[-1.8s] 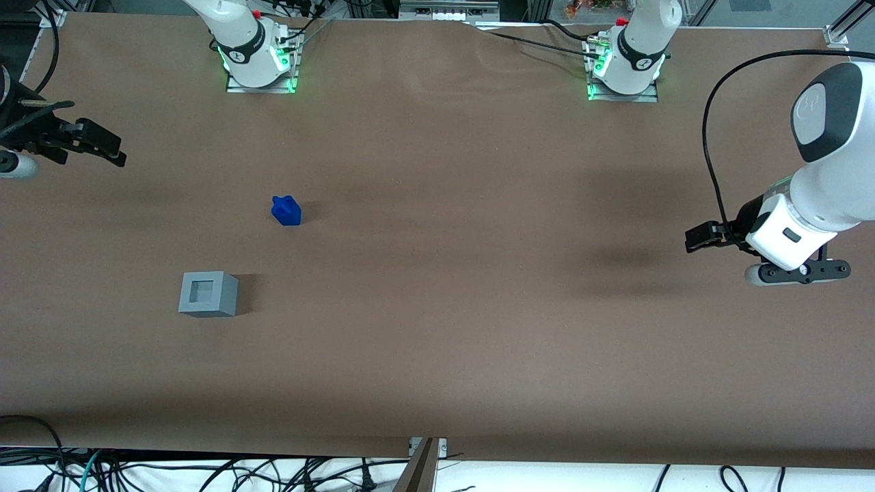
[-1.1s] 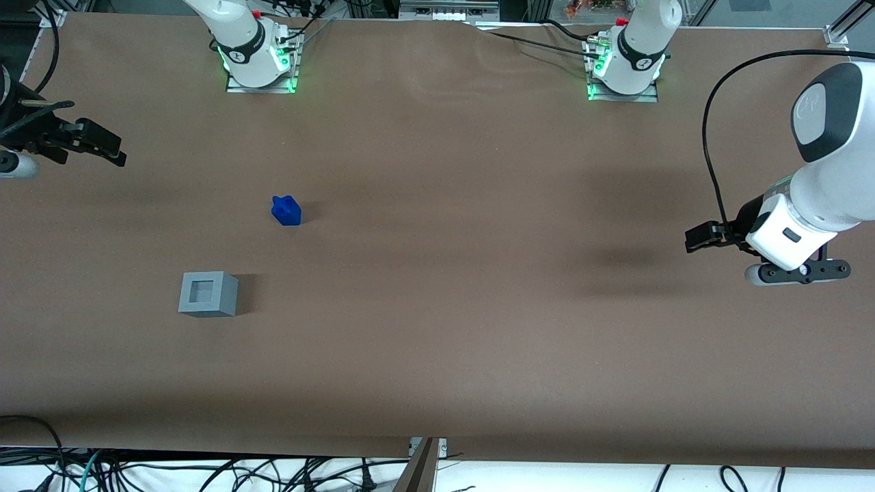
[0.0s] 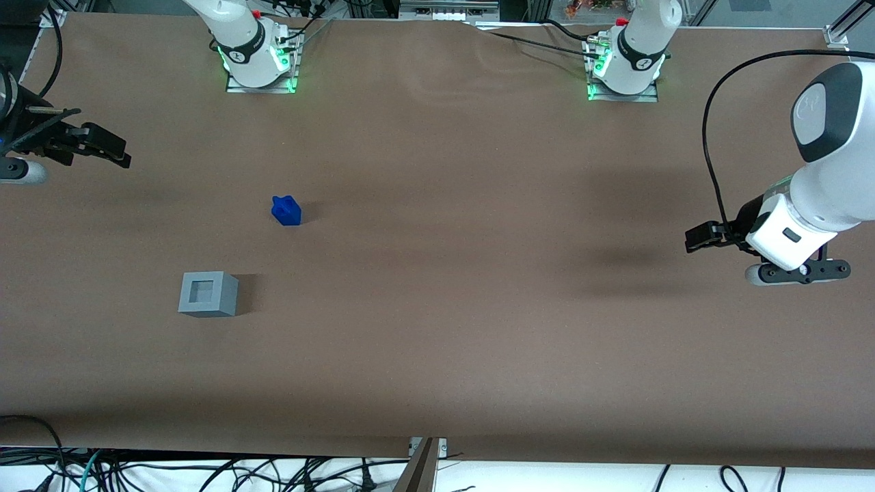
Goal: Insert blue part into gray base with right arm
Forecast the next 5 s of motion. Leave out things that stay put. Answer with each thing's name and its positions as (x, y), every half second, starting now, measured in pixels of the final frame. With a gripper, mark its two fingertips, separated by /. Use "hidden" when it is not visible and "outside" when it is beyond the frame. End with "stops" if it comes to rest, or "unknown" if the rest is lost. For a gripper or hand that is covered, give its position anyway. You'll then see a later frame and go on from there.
gripper: (75, 162)/(127, 164) (82, 158)/(133, 160) (83, 158)/(134, 160) (85, 158)/(136, 159) (142, 156)/(190, 153) (197, 183)/(239, 180) (232, 201)/(270, 198) (246, 207)/(283, 203) (265, 207)/(300, 204) (274, 211)/(306, 208) (280, 213)/(299, 211)

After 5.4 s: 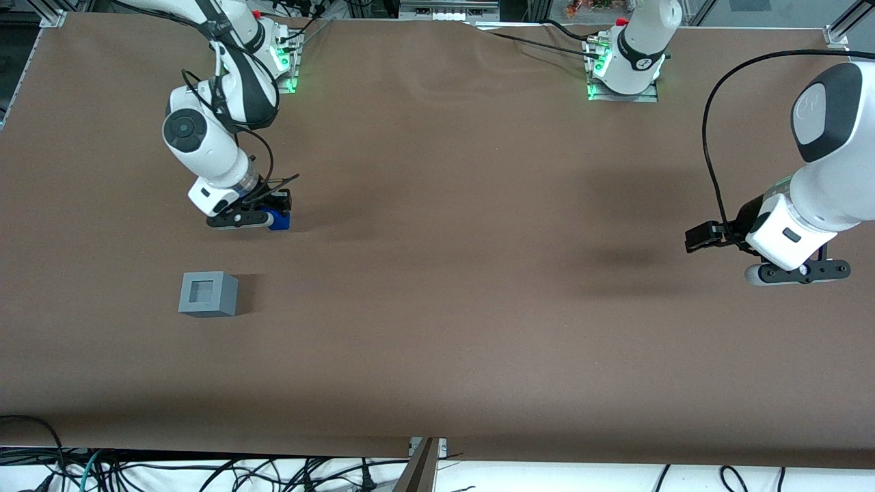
blue part: (276, 216) (247, 231) (213, 256) (197, 272) (194, 278) (192, 283) (193, 285) stops
gripper: (265, 216)/(285, 215) (238, 228)/(260, 227) (191, 255)/(214, 253) (176, 281)/(198, 279) (173, 280)/(194, 278) (177, 283)/(199, 281) (178, 285)/(199, 284) stops

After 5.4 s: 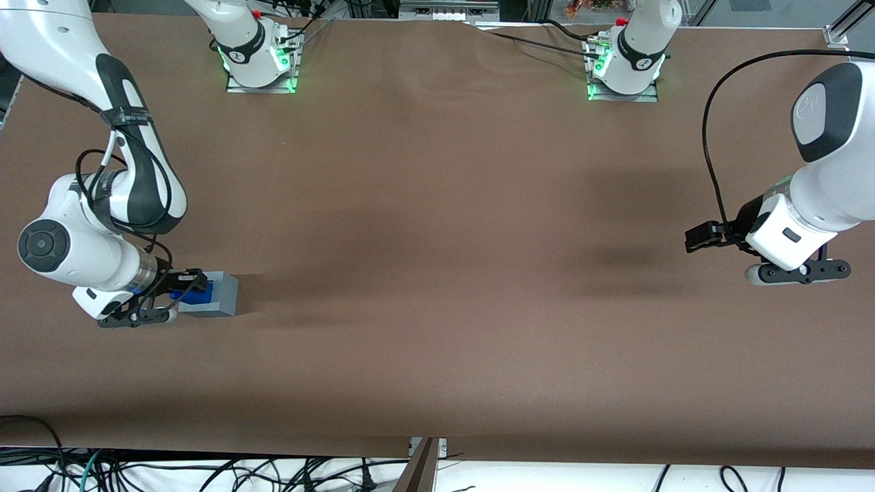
gripper: (182, 292)/(203, 290) (182, 292)/(203, 290) (182, 291)/(203, 290) (182, 291)/(203, 289) (182, 291)/(203, 289) (186, 287)/(207, 285) (186, 286)/(207, 285) (175, 287)/(214, 284) (152, 283)/(194, 280) (100, 220)/(150, 217) (50, 144)/(106, 142)

